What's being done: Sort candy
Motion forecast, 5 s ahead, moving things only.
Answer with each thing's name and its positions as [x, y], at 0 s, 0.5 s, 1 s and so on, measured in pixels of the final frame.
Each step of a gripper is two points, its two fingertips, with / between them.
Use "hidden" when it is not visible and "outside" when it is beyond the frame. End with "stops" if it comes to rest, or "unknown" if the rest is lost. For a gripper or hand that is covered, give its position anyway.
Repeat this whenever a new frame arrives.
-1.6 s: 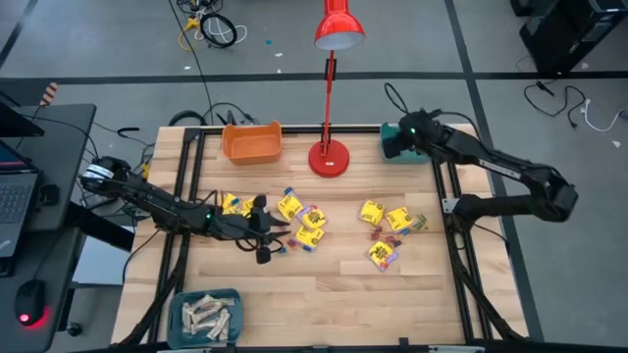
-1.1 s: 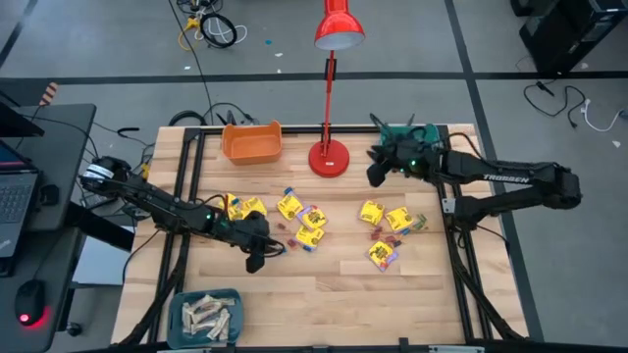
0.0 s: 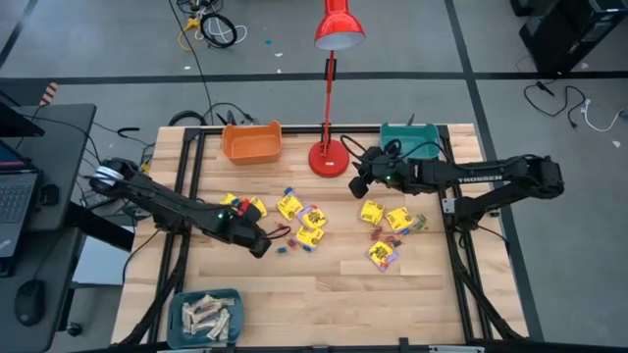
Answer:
robot's left gripper: [252, 229]/[257, 233] [255, 231]/[260, 235] [255, 231]/[261, 236] [255, 230]/[262, 236] [256, 230]/[262, 236] [256, 231]/[262, 236] [257, 233]/[260, 236] [258, 232]/[260, 235] [274, 230]/[276, 233] [299, 216]/[299, 220] [318, 212]/[318, 217]
robot's right gripper: [353, 163]/[356, 159] [352, 163]/[356, 159] [352, 163]/[355, 159] [351, 164]/[355, 160] [351, 164]/[355, 160] [351, 164]/[354, 161] [351, 164]/[354, 160] [350, 164]/[354, 160] [348, 170]/[351, 166] [340, 187]/[342, 182] [327, 212]/[328, 206]

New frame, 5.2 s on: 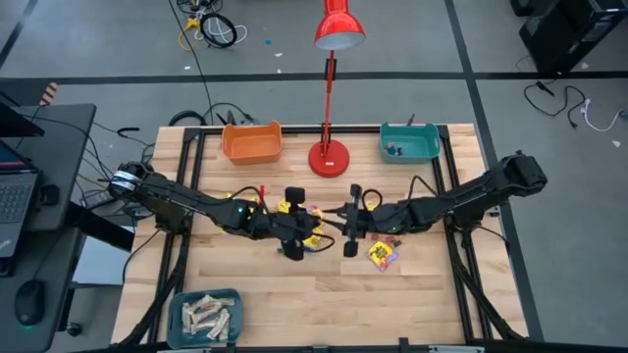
small brown wrapped candy: [323, 219] [323, 221] [325, 227] [328, 227] [329, 229] [329, 229] [328, 229] [327, 225] [327, 203] [350, 151] hidden
robot's left gripper: [319, 217]/[319, 221] [320, 219]/[320, 223] [322, 223]/[321, 227] [324, 224]/[323, 229] [326, 227]/[325, 231] [326, 227]/[325, 231] [326, 226]/[325, 232] [323, 222]/[321, 232] [298, 201]/[299, 211] [286, 200]/[287, 209] [274, 202]/[275, 212]
robot's right gripper: [321, 219]/[322, 213] [319, 223]/[320, 216] [323, 234]/[324, 226] [325, 235]/[325, 226] [325, 235]/[325, 226] [325, 231]/[325, 230] [325, 231]/[325, 231] [325, 228]/[325, 228] [331, 203]/[331, 203] [355, 163]/[355, 163] [389, 141]/[389, 141]

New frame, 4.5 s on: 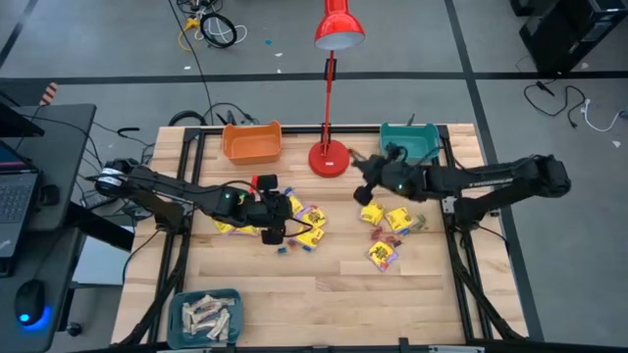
robot's left gripper: [286, 200]/[287, 209] [274, 202]/[275, 212] [262, 201]/[265, 211] [247, 195]/[250, 204] [243, 192]/[247, 201] [235, 186]/[241, 193] [231, 190]/[235, 197] [241, 193]/[242, 202] [238, 197]/[238, 206] [240, 195]/[242, 203] [239, 192]/[241, 201]
robot's right gripper: [355, 163]/[355, 163] [389, 141]/[389, 141] [402, 143]/[402, 143] [401, 147]/[401, 147] [396, 148]/[398, 147] [392, 146]/[397, 144] [387, 144]/[392, 142] [381, 150]/[386, 147] [370, 156]/[374, 152] [366, 168]/[370, 163] [366, 169]/[369, 165]

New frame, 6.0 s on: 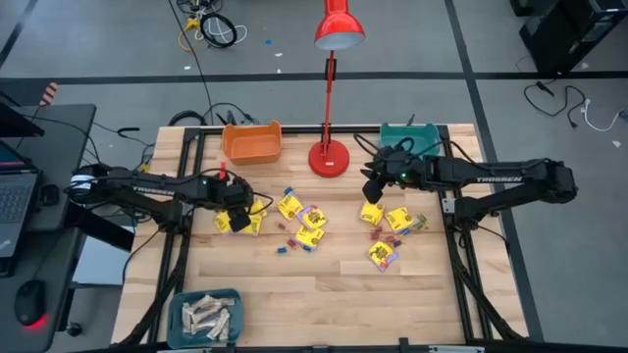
robot's left gripper: [238, 198]/[242, 205] [234, 197]/[238, 205] [233, 199]/[238, 206] [232, 198]/[237, 205] [231, 199]/[235, 205] [233, 200]/[235, 204] [234, 195]/[237, 199] [256, 183]/[258, 187] [285, 190]/[286, 195] [301, 199]/[301, 205] [313, 198]/[313, 204]
robot's right gripper: [361, 171]/[364, 167] [358, 173]/[361, 168] [357, 172]/[361, 167] [357, 172]/[361, 167] [357, 172]/[361, 167] [357, 172]/[361, 167] [357, 172]/[361, 167] [353, 175]/[357, 169] [342, 193]/[343, 186] [330, 205]/[331, 198] [321, 203]/[321, 196]

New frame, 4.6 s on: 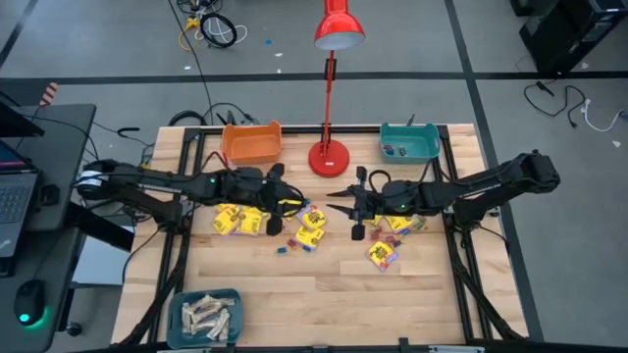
small blue wrapped candy: [307, 202] [313, 200] [318, 199] [320, 200] [319, 200] [319, 200] hidden hidden hidden hidden hidden
robot's left gripper: [305, 200]/[305, 206] [314, 198]/[314, 204] [317, 198]/[317, 204] [318, 198]/[318, 204] [318, 198]/[318, 204] [316, 194]/[316, 206] [308, 191]/[309, 202] [304, 192]/[306, 203] stops
robot's right gripper: [327, 205]/[327, 197] [319, 203]/[320, 195] [318, 204]/[319, 196] [318, 203]/[319, 197] [319, 200]/[319, 200] [320, 196]/[320, 196] [358, 149]/[358, 149] [404, 124]/[404, 124] [406, 136]/[406, 136] [400, 141]/[400, 141] [399, 141]/[400, 141]

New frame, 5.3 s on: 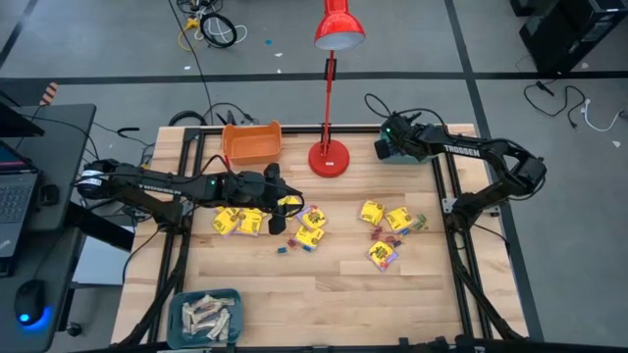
robot's left gripper: [302, 194]/[303, 205] [301, 199]/[302, 210] [282, 208]/[282, 219] [263, 209]/[264, 220] stops
robot's right gripper: [396, 141]/[399, 140] [393, 138]/[398, 136] [372, 156]/[375, 153] [359, 203]/[360, 197] [360, 217]/[362, 211] [361, 224]/[363, 218] [371, 240]/[372, 233] [373, 241]/[374, 234] [375, 243]/[375, 236] [375, 240]/[375, 239] [375, 232]/[375, 231]

